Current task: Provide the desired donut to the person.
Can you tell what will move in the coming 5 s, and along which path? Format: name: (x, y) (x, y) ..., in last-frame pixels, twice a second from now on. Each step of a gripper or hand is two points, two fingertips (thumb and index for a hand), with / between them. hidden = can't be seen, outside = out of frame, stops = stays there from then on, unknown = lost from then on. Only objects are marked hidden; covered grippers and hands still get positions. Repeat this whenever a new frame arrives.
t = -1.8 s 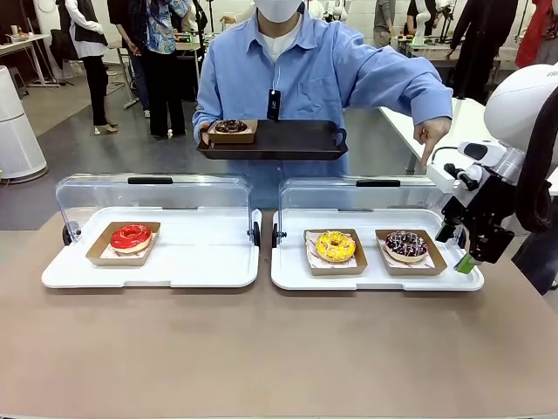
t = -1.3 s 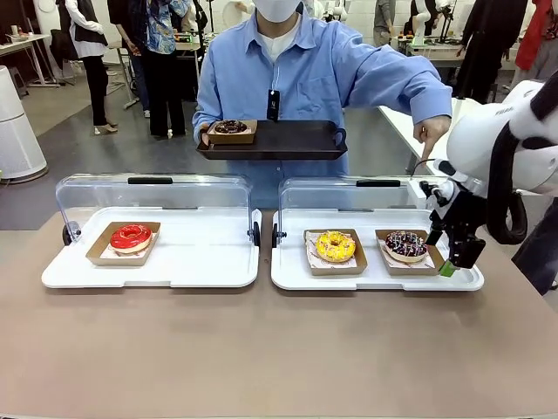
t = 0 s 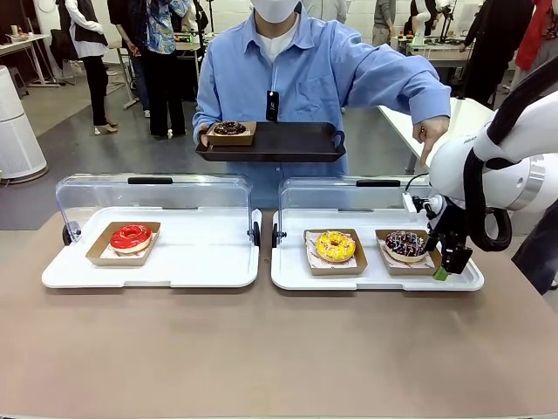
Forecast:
chocolate donut with white and pink sprinkles in paper box: (410, 251) (410, 251) (410, 251) (407, 250) (410, 248) (412, 252) (432, 223) (440, 164) (441, 144) stops
black serving tray: (271, 142) (271, 142) (271, 142) (269, 143) (269, 144) (275, 145) (272, 142) (271, 139) (267, 137) (267, 157) (267, 163)
chocolate donut with golden crumbs in paper box: (231, 133) (231, 133) (231, 133) (229, 134) (230, 134) (234, 134) (233, 130) (231, 127) (223, 124) (218, 143) (217, 148)
human hand on the left: (207, 146)/(211, 152) (207, 146)/(211, 152) (207, 146)/(211, 152) (205, 147)/(209, 153) (205, 148)/(209, 154) (209, 148)/(213, 155) (206, 143)/(210, 150) (204, 140)/(208, 146) (194, 137)/(198, 144) (185, 161)/(181, 164) (183, 168)/(178, 170)
human hand on the right: (418, 141)/(422, 165) (417, 140)/(421, 163) (418, 140)/(422, 163) (412, 140)/(415, 152) (358, 141)/(356, 155) (341, 149)/(337, 155) (339, 147)/(336, 152) (339, 144)/(336, 149) (343, 142)/(340, 148) (351, 163)/(353, 166) (353, 169)/(357, 171)
robot's right gripper: (430, 250)/(439, 277) (433, 252)/(442, 278) (433, 265)/(435, 271) (433, 268)/(434, 270) (433, 269)/(433, 269) (439, 263)/(439, 263) (472, 229)/(472, 230) (482, 165)/(482, 165) (483, 146)/(483, 146) stops

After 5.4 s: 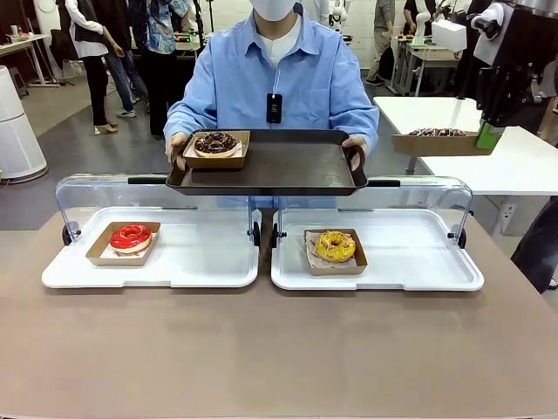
chocolate donut with white and pink sprinkles in paper box: (441, 142) (441, 142) (430, 130) (395, 108) (342, 113) (315, 132) (314, 149) stops
robot's right gripper: (483, 146)/(483, 146) (483, 146)/(483, 146) (482, 145)/(483, 145) (419, 101)/(419, 101) (356, 111)/(356, 111) (337, 132)/(337, 133) (338, 156)/(338, 156) (337, 163)/(339, 169) (336, 157)/(341, 171) (337, 150)/(344, 172) (339, 149)/(346, 171)

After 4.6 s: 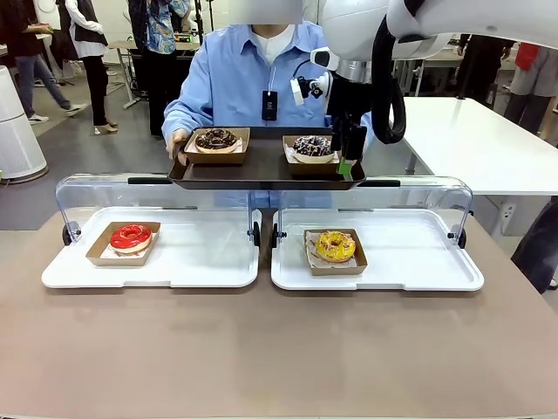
chocolate donut with white and pink sprinkles in paper box: (313, 153) (312, 151) (309, 150) (304, 148) (310, 139) (315, 130) (330, 124) (351, 119) (371, 114) (375, 113) (411, 116)
black serving tray: (267, 159) (264, 157) (261, 156) (256, 154) (265, 145) (273, 136) (297, 131) (330, 129) (364, 127) (380, 126) (420, 130)
chocolate donut with golden crumbs in paper box: (217, 145) (215, 143) (213, 142) (208, 141) (217, 133) (226, 125) (258, 124) (304, 127) (350, 129) (372, 130) (413, 137)
human hand on the left: (184, 163)/(178, 166) (183, 162)/(177, 164) (180, 160)/(175, 163) (175, 159)/(171, 161) (186, 149)/(182, 153) (197, 139)/(193, 145) (237, 135)/(236, 143) (296, 134)/(300, 146) (355, 134)/(364, 148) (383, 136)/(387, 148) (429, 141)/(432, 151)
human hand on the right: (352, 164)/(357, 166) (349, 162)/(353, 164) (346, 159)/(350, 162) (341, 157)/(345, 159) (345, 148)/(348, 151) (349, 138)/(351, 143) (353, 127)/(355, 133) (357, 115)/(359, 122) (362, 103)/(363, 112) (362, 104)/(366, 110) (397, 107)/(401, 113)
robot's right gripper: (337, 150)/(344, 172) (342, 147)/(350, 169) (428, 126)/(447, 150) (491, 164)/(515, 193) (488, 179)/(507, 208) (491, 176)/(511, 206) (491, 176)/(511, 206) (491, 176)/(511, 206) (478, 177)/(498, 203) (480, 164)/(499, 193) (503, 181)/(523, 207)

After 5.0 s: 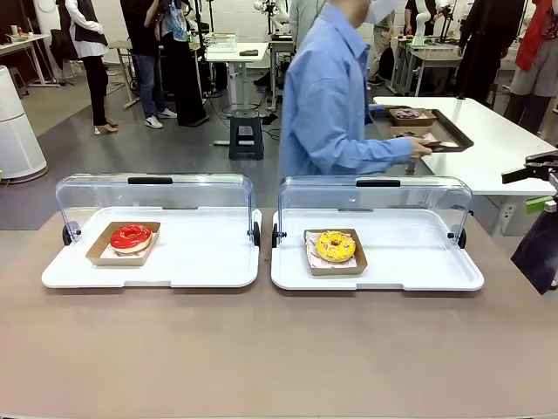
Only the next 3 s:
chocolate donut with white and pink sprinkles in paper box: (411, 116) (443, 124) (449, 130) (456, 137) stops
black serving tray: (420, 130) (454, 138) (461, 144) (467, 151) stops
chocolate donut with golden crumbs in paper box: (413, 137) (452, 143) (460, 151) (468, 158) stops
human hand on the left: (429, 141)/(432, 151) (466, 151)/(471, 157) (474, 159)/(480, 167) (482, 167)/(490, 177) stops
human hand on the right: (397, 107)/(401, 113) (428, 115)/(432, 121) (434, 121)/(438, 127) (440, 128)/(445, 132) stops

